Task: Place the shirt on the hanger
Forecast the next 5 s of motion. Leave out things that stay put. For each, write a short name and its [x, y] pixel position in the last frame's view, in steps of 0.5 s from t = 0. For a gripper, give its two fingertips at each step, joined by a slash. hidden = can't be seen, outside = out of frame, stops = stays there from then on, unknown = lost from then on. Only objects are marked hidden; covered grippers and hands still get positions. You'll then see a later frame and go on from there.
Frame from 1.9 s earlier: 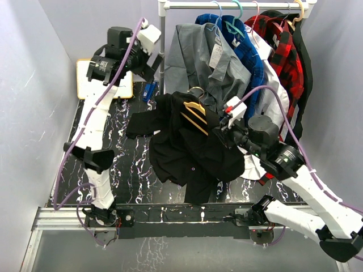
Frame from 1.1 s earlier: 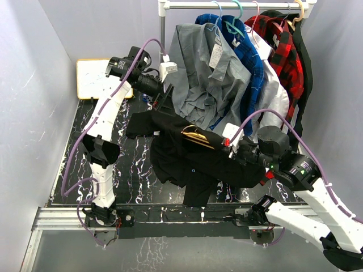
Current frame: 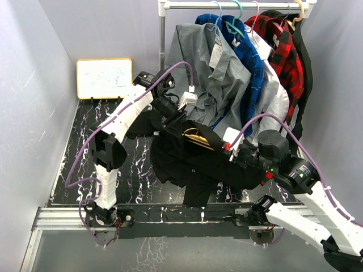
black shirt: [194, 156] [194, 155] [192, 152] [192, 146] [192, 153] [195, 157] [195, 158] [196, 159] [195, 157] [193, 154] [192, 147]
wooden hanger: [197, 138] [201, 137] [197, 126] [206, 117] [196, 137] [200, 149] [200, 152] [201, 153] [203, 144] [208, 133] [213, 119]
robot's left gripper: [182, 133]/[182, 138] [183, 129]/[183, 131] [183, 115]/[189, 125] [161, 114]/[173, 128] [140, 86]/[144, 100] [156, 116]/[153, 132] [158, 119]/[152, 135] [156, 129]/[156, 131] [150, 124]/[150, 125] [133, 140]/[133, 141] [116, 125]/[119, 135]
robot's right gripper: [221, 150]/[222, 148] [223, 146]/[224, 144] [213, 139]/[214, 138] [220, 129]/[221, 128] [217, 149]/[218, 147] [222, 157]/[223, 156] [223, 160]/[223, 159] [223, 161]/[224, 159] [226, 154]/[227, 152] [230, 141]/[231, 139] [232, 138]/[234, 137]

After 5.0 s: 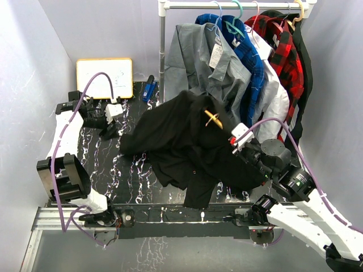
black shirt: [192, 147] [196, 150] [195, 155] [195, 155] [195, 156] [195, 156] [195, 156] [194, 154] [193, 146] [194, 132] [191, 134]
wooden hanger: [213, 119] [207, 122] [197, 134] [198, 136] [199, 136] [199, 137] [200, 135] [196, 126] [203, 111] [216, 94] [201, 83]
robot's left gripper: [116, 124]/[119, 135] [147, 97]/[156, 115] [169, 104]/[178, 111] [176, 109]/[183, 119] [178, 110]/[185, 120] [184, 119]/[188, 126] [185, 124]/[185, 125] [175, 131]/[175, 132] [173, 125]/[183, 138] [125, 89]/[144, 100] [102, 98]/[123, 105]
robot's right gripper: [233, 138]/[234, 137] [226, 138]/[227, 137] [219, 145]/[219, 144] [219, 146]/[220, 145] [221, 148]/[222, 146] [221, 148]/[222, 146] [221, 147]/[222, 145] [214, 136]/[216, 135] [214, 126]/[215, 125] [228, 110]/[229, 109] [213, 96]/[214, 96]

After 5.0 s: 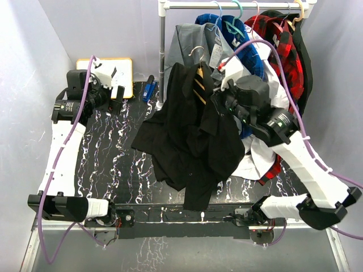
black shirt: [191, 134] [189, 113] [186, 105] [185, 102] [188, 124] [189, 139] [189, 139] [189, 139] [189, 140] stops
wooden hanger: [200, 83] [199, 51] [201, 38] [201, 33] [192, 79] [184, 116] [179, 122] [179, 122] [180, 129] [181, 137] [186, 128]
robot's left gripper: [101, 98]/[122, 105] [95, 99]/[116, 103] [98, 101]/[118, 105] [102, 102]/[121, 106] [123, 74]/[131, 98] [145, 72]/[143, 86] [175, 81]/[181, 92] [168, 100]/[173, 107] [173, 109]/[173, 110] [170, 119]/[169, 121] [156, 92]/[157, 116]
robot's right gripper: [212, 96]/[214, 95] [209, 67]/[211, 66] [206, 50]/[207, 50] [202, 48]/[204, 48] [205, 91]/[207, 91] [198, 126]/[200, 125] [192, 129]/[193, 128] [194, 128]/[195, 127] [192, 136]/[193, 135] [194, 145]/[195, 144] [199, 138]/[200, 137]

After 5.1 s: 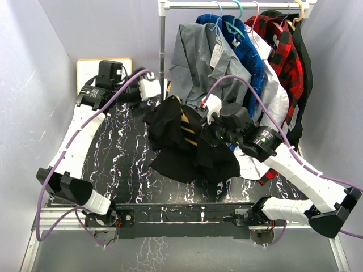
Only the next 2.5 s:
black shirt: [189, 142] [190, 121] [192, 107] [189, 104] [187, 103] [185, 105]
wooden hanger: [187, 126] [200, 73] [203, 42] [194, 34] [189, 32] [188, 38]
robot's left gripper: [147, 84]/[152, 108] [101, 74]/[123, 88] [86, 88]/[109, 95] [91, 93]/[114, 99] [93, 95]/[115, 101] [92, 100]/[113, 106]
robot's right gripper: [201, 134]/[202, 133] [212, 85]/[213, 85] [211, 57]/[213, 57] [203, 46]/[205, 46] [195, 45]/[196, 45] [184, 56]/[207, 50]

